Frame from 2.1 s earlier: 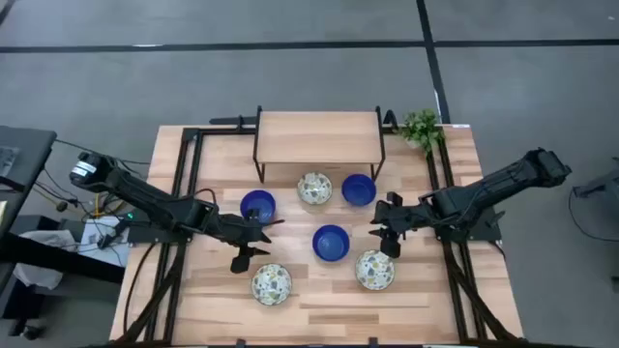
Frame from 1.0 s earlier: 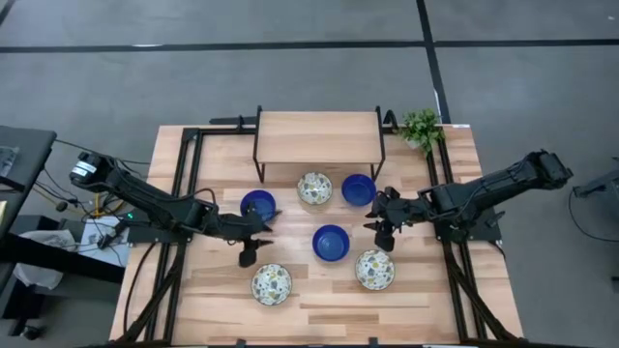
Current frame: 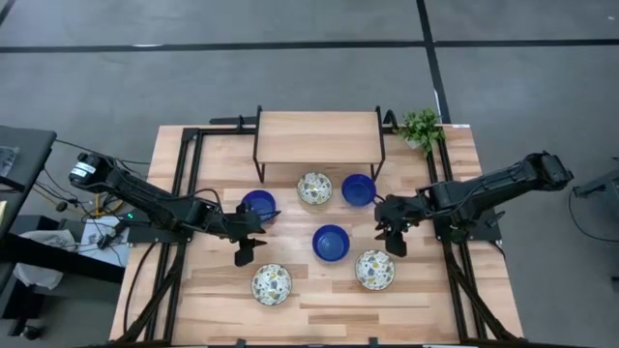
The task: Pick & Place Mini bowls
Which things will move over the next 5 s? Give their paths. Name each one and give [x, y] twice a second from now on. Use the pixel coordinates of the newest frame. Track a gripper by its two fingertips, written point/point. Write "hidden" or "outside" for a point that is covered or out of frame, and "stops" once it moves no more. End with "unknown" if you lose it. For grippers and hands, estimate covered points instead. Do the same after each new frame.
white floral patterned bowl: [375, 270] [375, 270] [375, 270] [375, 270] [375, 270] [375, 269] [373, 268] [365, 221] [355, 144] [353, 133] [355, 133]
robot's right gripper: [376, 239]/[376, 231] [378, 255]/[378, 247] [377, 257]/[377, 248] [376, 257]/[376, 249] [376, 257]/[376, 249] [376, 254]/[376, 254] [373, 250]/[373, 250] [363, 202]/[363, 202] [369, 130]/[369, 130] stops

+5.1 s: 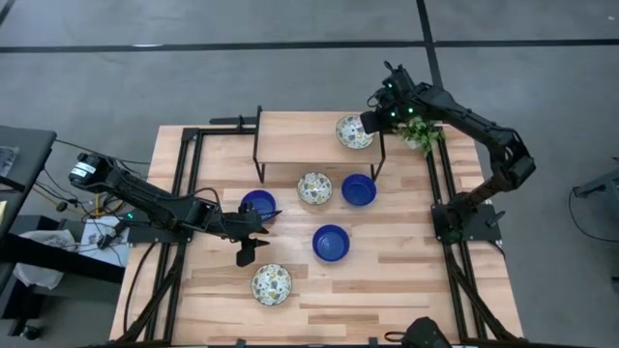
robot's left gripper: [269, 234]/[269, 243] [269, 234]/[269, 243] [269, 234]/[269, 243] [269, 234]/[269, 243] [269, 253]/[266, 263] [260, 279]/[255, 288] [264, 283]/[258, 292] [255, 292]/[249, 300] [259, 287]/[253, 294] stops
robot's right gripper: [367, 127]/[368, 127] [366, 125]/[369, 124] [368, 126]/[370, 125] [366, 124]/[372, 121] [380, 112]/[388, 106] [390, 152]/[393, 143] [384, 165]/[385, 156] [386, 173]/[387, 164] stops

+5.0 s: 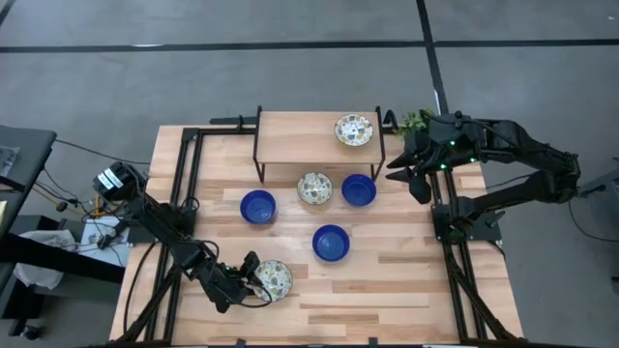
white floral patterned bowl: [273, 280] [272, 278] [274, 271] [280, 257] [284, 240] [285, 237] [285, 237] [286, 237] stops
robot's left gripper: [263, 286]/[257, 293] [260, 290]/[260, 291] [264, 294]/[264, 295] [274, 272]/[274, 272] [276, 257]/[276, 257] [279, 254]/[279, 254] [280, 254]/[280, 254] [280, 254]/[280, 255] stops
robot's right gripper: [386, 177]/[387, 169] [386, 178]/[387, 169] [380, 189]/[380, 181] [337, 213]/[337, 204] [302, 216]/[304, 208] [295, 218]/[298, 210] [296, 225]/[298, 217] stops

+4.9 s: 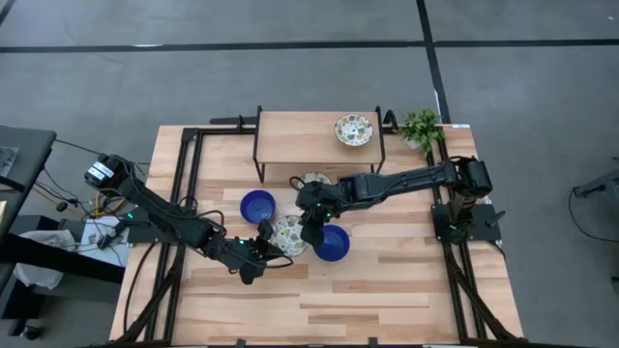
white floral patterned bowl: [289, 236] [290, 234] [290, 234] [290, 235] [290, 235] [291, 235] [291, 235] [292, 233] [297, 235] [304, 237] [315, 215]
robot's right gripper: [300, 224]/[301, 221] [300, 220]/[300, 220] [300, 221]/[300, 220] [302, 224]/[303, 221] [302, 223]/[303, 220] [302, 222]/[303, 218] [302, 222]/[303, 219] [302, 222]/[303, 219] [303, 218]/[303, 218] [309, 220]/[309, 220] [318, 206]/[318, 206]

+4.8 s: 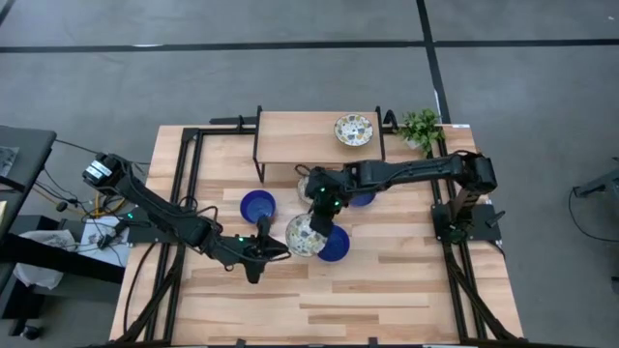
white floral patterned bowl: [307, 235] [328, 186] [349, 129] stops
robot's left gripper: [289, 248]/[289, 250] [282, 231]/[282, 233] [279, 220]/[279, 221] [279, 221]/[279, 222] [279, 221]/[279, 222] [280, 221]/[280, 222] [280, 221]/[280, 222] [280, 221]/[280, 222] [287, 218]/[288, 221] [300, 212]/[299, 220] [306, 201]/[305, 207]
robot's right gripper: [313, 218]/[313, 217] [338, 172]/[338, 172] [365, 122]/[365, 122] [366, 117]/[366, 117] [370, 121]/[370, 121] [370, 122]/[371, 122] [369, 122]/[372, 122] [371, 111]/[375, 110] [376, 124]/[379, 120] [376, 176]/[376, 170] [375, 197]/[374, 190]

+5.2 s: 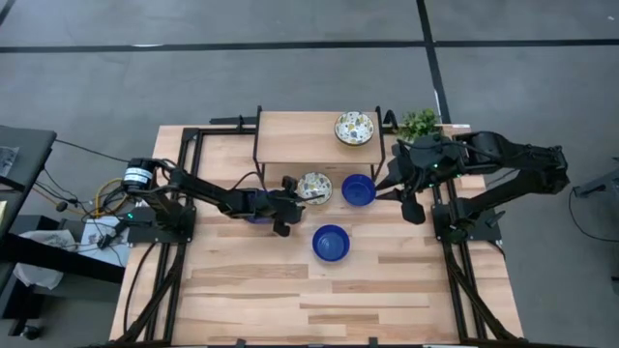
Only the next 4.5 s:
white floral patterned bowl: [314, 189] [314, 189] [312, 189] [309, 191] [308, 200] [303, 218] [296, 239] stops
robot's left gripper: [306, 201]/[305, 207] [306, 201]/[304, 206] [304, 199]/[302, 205] [304, 204]/[302, 209] [304, 217]/[304, 218] [299, 239]/[299, 240] [292, 255]/[292, 255] stops
robot's right gripper: [376, 198]/[375, 191] [376, 198]/[375, 191] [376, 198]/[375, 191] [376, 198]/[375, 191] [377, 202]/[376, 195] [358, 201]/[358, 194] [320, 195]/[322, 189] [307, 212]/[309, 206] [305, 224]/[306, 218] [308, 226]/[310, 217]

